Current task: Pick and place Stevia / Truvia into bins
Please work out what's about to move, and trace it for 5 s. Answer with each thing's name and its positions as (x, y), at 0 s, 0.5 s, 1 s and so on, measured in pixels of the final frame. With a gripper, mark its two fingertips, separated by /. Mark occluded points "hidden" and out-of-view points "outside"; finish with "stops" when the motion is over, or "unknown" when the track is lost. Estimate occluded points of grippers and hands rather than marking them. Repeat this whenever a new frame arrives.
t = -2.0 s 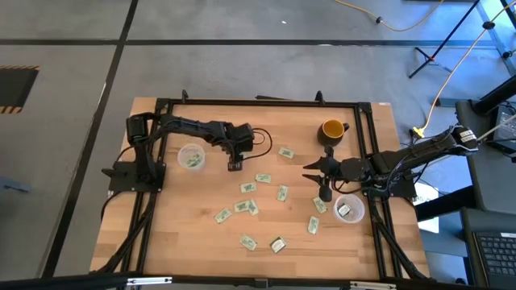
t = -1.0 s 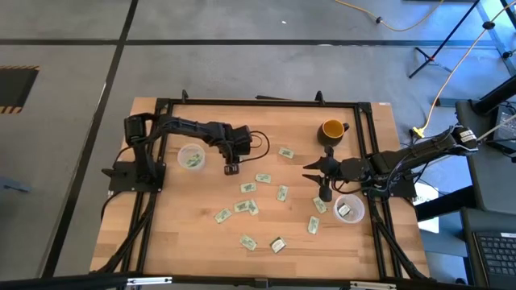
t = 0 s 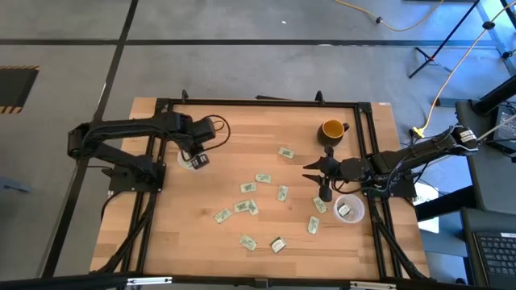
robot's left gripper: (198, 149)/(199, 151) (187, 156)/(189, 159) (199, 154)/(202, 160) (228, 190)/(227, 198) (228, 211)/(226, 220) (223, 211)/(222, 219) (223, 213)/(222, 217) (222, 214)/(222, 215) (210, 193)/(210, 194) (199, 162)/(199, 163) (192, 154)/(194, 157)

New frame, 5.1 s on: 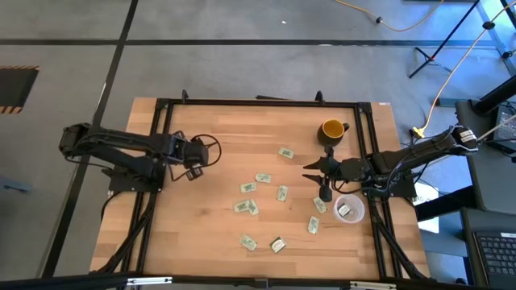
green sweetener packet: (320, 205) (320, 205) (320, 205) (320, 205) (320, 205) (320, 205) (320, 205) (321, 205) hidden (257, 168) (256, 165)
robot's left gripper: (193, 154)/(194, 157) (191, 151)/(194, 157) (212, 148)/(214, 155) (221, 159)/(221, 165) (221, 163)/(221, 169) (221, 163)/(221, 169) (221, 163)/(221, 170) (221, 163)/(221, 170) (227, 165)/(227, 172) (244, 172)/(243, 179) (253, 167)/(253, 174)
robot's right gripper: (302, 176)/(303, 168) (302, 176)/(303, 168) (302, 176)/(303, 168) (309, 181)/(311, 175) (316, 197)/(321, 192) (316, 202)/(321, 197) (317, 207)/(321, 202) (318, 205)/(319, 204) (281, 197)/(281, 195) (251, 166)/(252, 164) (249, 162)/(250, 160)

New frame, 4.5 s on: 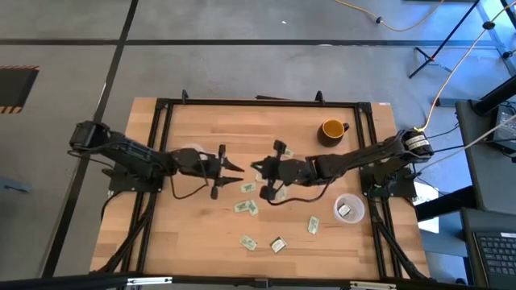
robot's left gripper: (244, 172)/(243, 179) (253, 167)/(253, 174) (253, 162)/(254, 169) (253, 161)/(254, 166) (254, 165)/(254, 165) (252, 167)/(252, 167) (226, 171)/(226, 171) (195, 158)/(195, 158) (187, 162)/(187, 162) (186, 164)/(187, 165) (199, 154)/(200, 156)
robot's right gripper: (251, 166)/(252, 164) (249, 162)/(250, 160) (250, 162)/(250, 161) (250, 163)/(251, 161) (250, 163)/(251, 161) (262, 170)/(266, 160) (289, 203)/(292, 192) (292, 207)/(295, 196) (294, 207)/(297, 196) (303, 209)/(306, 199) (307, 216)/(310, 206)

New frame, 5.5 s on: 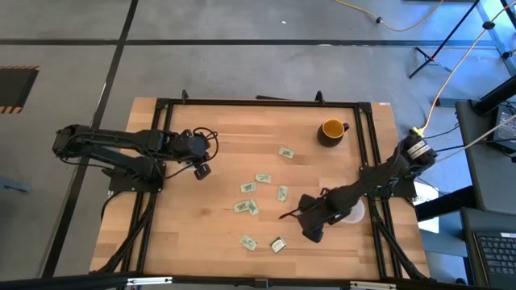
robot's left gripper: (208, 155)/(209, 157) (208, 155)/(209, 157) (208, 155)/(209, 157) (208, 155)/(209, 157) (208, 155)/(209, 157) (209, 155)/(210, 157) (223, 157)/(224, 159) (248, 176)/(248, 179) (259, 178)/(258, 184) (260, 174)/(260, 181) (260, 172)/(260, 178)
robot's right gripper: (312, 223)/(316, 214) (312, 222)/(317, 214) (311, 222)/(314, 217) (313, 222)/(316, 218) (314, 222)/(316, 218) (316, 218)/(316, 218) (300, 207)/(300, 207) (284, 189)/(284, 189) (269, 178)/(269, 178) (263, 173)/(263, 173) (260, 173)/(260, 173)

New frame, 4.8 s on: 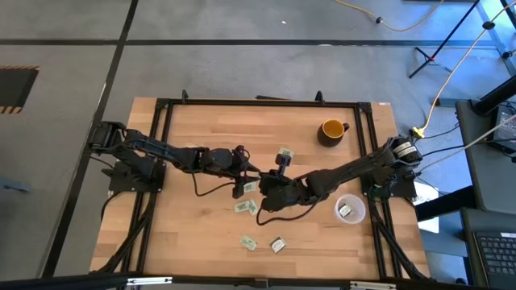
robot's left gripper: (260, 172)/(260, 179) (260, 176)/(260, 177) (256, 178)/(256, 178) (224, 171)/(225, 172) (196, 163)/(196, 164) (191, 164)/(191, 165) (189, 161)/(190, 161) (189, 158)/(190, 159) (193, 155)/(194, 157) (195, 155)/(196, 157) (202, 152)/(203, 154)
robot's right gripper: (260, 173)/(260, 173) (260, 173)/(260, 173) (268, 175)/(270, 169) (284, 187)/(286, 177) (284, 190)/(285, 181) (282, 193)/(283, 184) (282, 191)/(283, 183) (282, 189)/(283, 183) (284, 190)/(285, 184) stops

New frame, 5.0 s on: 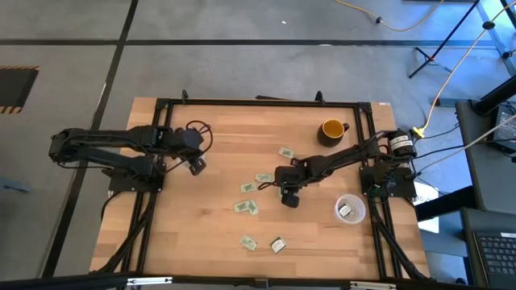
green sweetener packet: (283, 192) hidden hidden (258, 167) (255, 166) (253, 165) (252, 166) hidden hidden hidden hidden
robot's left gripper: (202, 152)/(203, 154) (222, 156)/(223, 157) (230, 161)/(232, 166) (246, 161)/(248, 166) (250, 164)/(251, 169) (251, 164)/(251, 168) (251, 167)/(251, 167) (238, 165)/(238, 165) (207, 156)/(207, 156) (189, 160)/(189, 160) (190, 161)/(191, 162)
robot's right gripper: (286, 188)/(286, 188) (281, 182)/(281, 182) (265, 162)/(265, 162) (260, 161)/(260, 161) (257, 160)/(257, 160) (254, 159)/(254, 159) (253, 161)/(254, 158) (262, 167)/(265, 158) (279, 162)/(281, 154) (281, 152)/(284, 145) (285, 148)/(289, 141)

